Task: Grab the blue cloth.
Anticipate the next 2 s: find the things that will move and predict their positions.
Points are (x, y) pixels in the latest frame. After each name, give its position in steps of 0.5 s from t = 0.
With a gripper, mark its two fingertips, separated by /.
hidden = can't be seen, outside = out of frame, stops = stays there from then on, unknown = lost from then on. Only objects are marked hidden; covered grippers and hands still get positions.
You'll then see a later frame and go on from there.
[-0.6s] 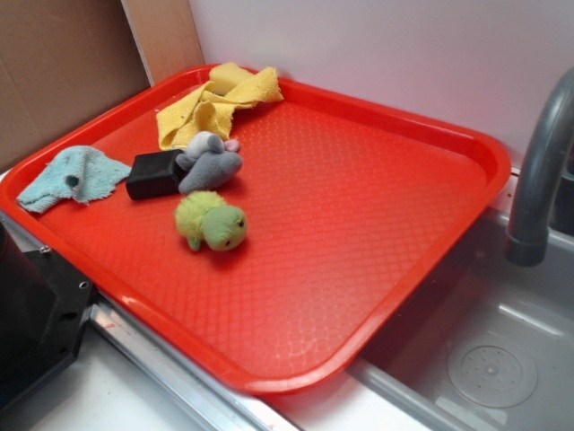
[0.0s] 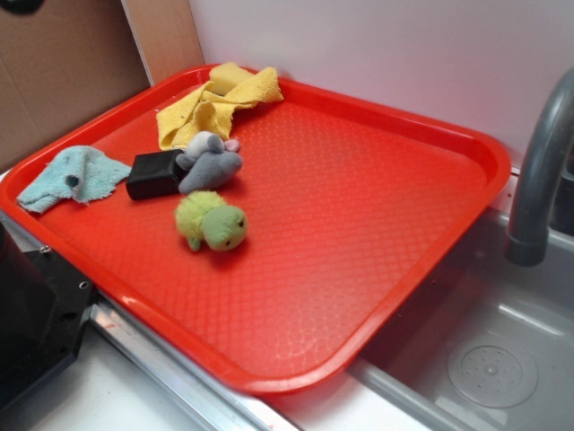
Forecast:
robot's right gripper: outside (16, 58)/(36, 80) (52, 124)/(76, 150) (85, 161)/(111, 183) (85, 170)/(100, 180)

